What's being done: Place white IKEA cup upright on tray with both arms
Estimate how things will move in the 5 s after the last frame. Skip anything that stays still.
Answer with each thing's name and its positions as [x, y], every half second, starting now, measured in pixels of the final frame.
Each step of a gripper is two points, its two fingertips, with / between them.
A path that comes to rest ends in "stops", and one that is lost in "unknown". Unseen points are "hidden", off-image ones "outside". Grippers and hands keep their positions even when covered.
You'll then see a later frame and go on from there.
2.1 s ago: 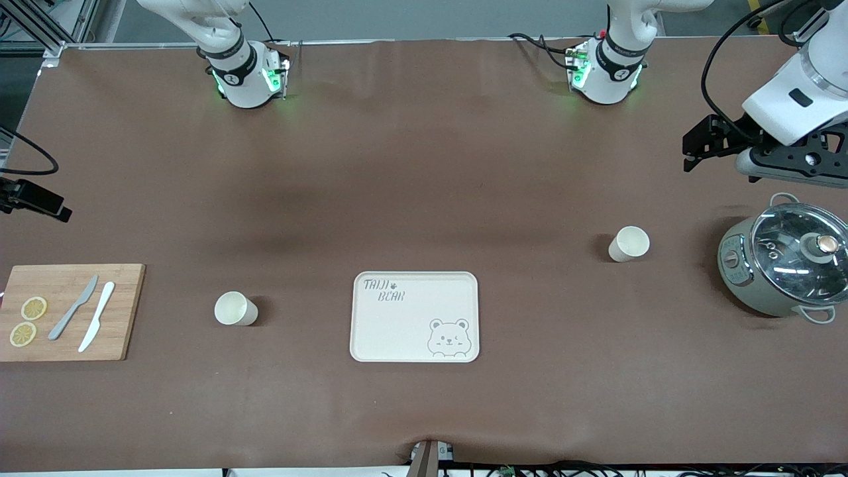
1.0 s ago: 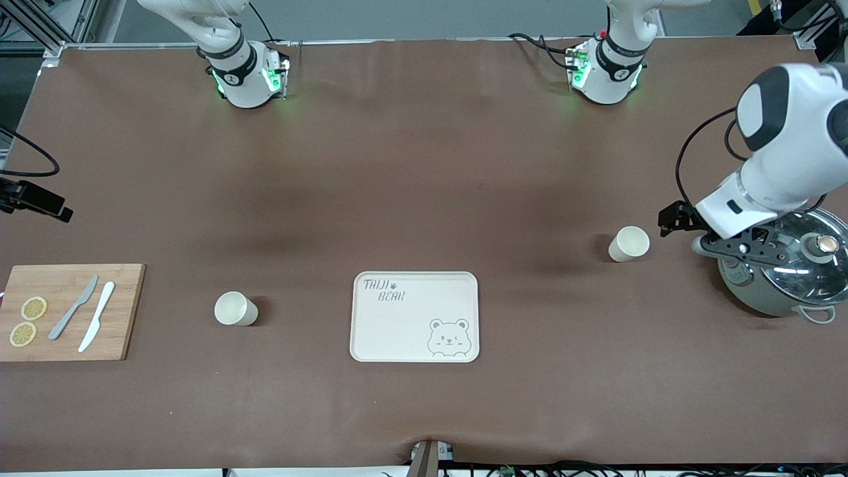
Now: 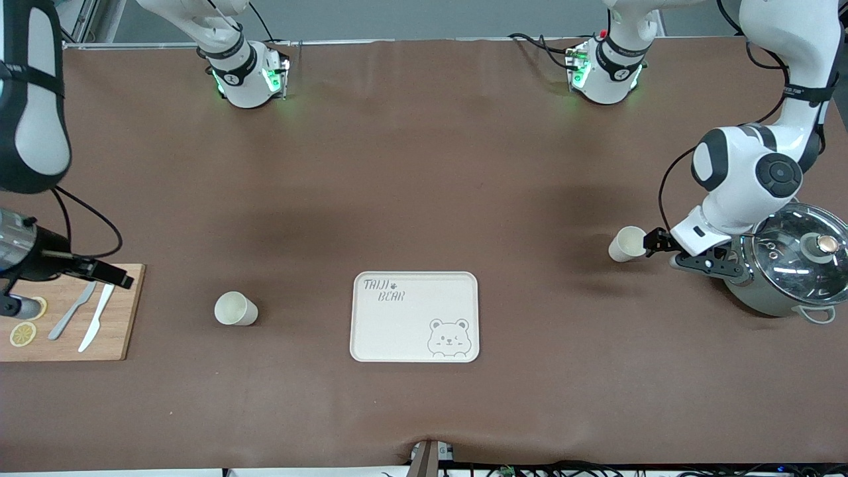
white cup: [629, 244] [629, 244] [629, 244] [628, 244] [626, 244] [624, 246] [620, 255] [580, 269] [509, 280] [448, 289] [443, 289]
robot's left gripper: [649, 255]/[687, 262] [641, 248]/[678, 256] [635, 244]/[672, 252] [626, 244]/[661, 252] [623, 249]/[642, 254] [632, 253]/[633, 253] [632, 264]/[634, 264] [586, 277]/[588, 277] [492, 288]/[494, 288] [459, 292]/[460, 292] [451, 293]/[452, 293]
robot's right gripper: [89, 274]/[129, 283] [139, 301]/[175, 309] [167, 312]/[201, 320] [179, 315]/[212, 323] [190, 313]/[223, 320] [196, 311]/[228, 317] [200, 310]/[232, 317] [200, 310]/[232, 316] [213, 314]/[224, 316] [218, 316]/[220, 316] [214, 318]/[215, 319]

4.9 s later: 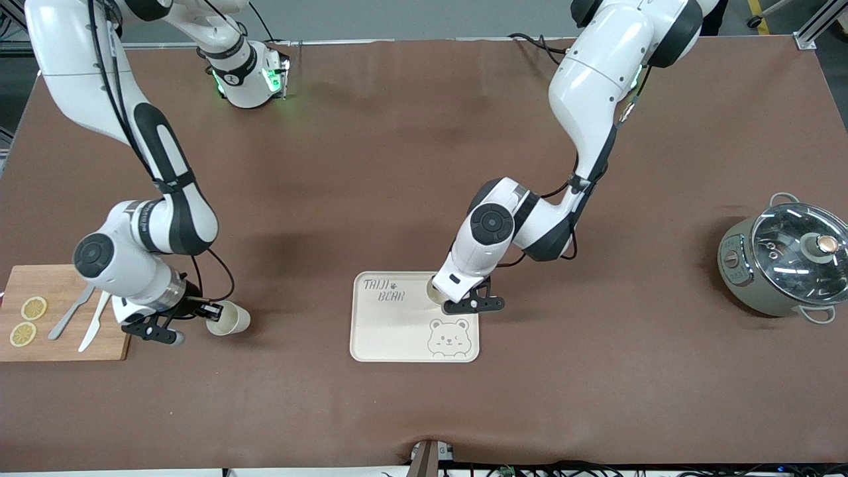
white cup: [228, 318] [264, 325] [299, 332] [332, 338] [344, 335] [356, 333] [367, 331] stops
robot's left gripper: [452, 293]/[453, 293] [455, 298]/[456, 298] [452, 300]/[462, 299] [448, 300]/[484, 295] [545, 298]/[589, 297] [626, 313]/[671, 316] [678, 234]/[732, 239] [714, 180]/[774, 186] [708, 180]/[768, 186] [696, 192]/[757, 200] [699, 197]/[761, 205]
robot's right gripper: [216, 317]/[217, 318] [206, 328]/[208, 328] [276, 331]/[278, 332] [323, 331]/[325, 332] [341, 330]/[342, 331] [352, 327]/[353, 328] [358, 324]/[359, 325] [359, 325]/[360, 325] [350, 323]/[364, 332] [308, 300]/[340, 323] [158, 223]/[201, 244]

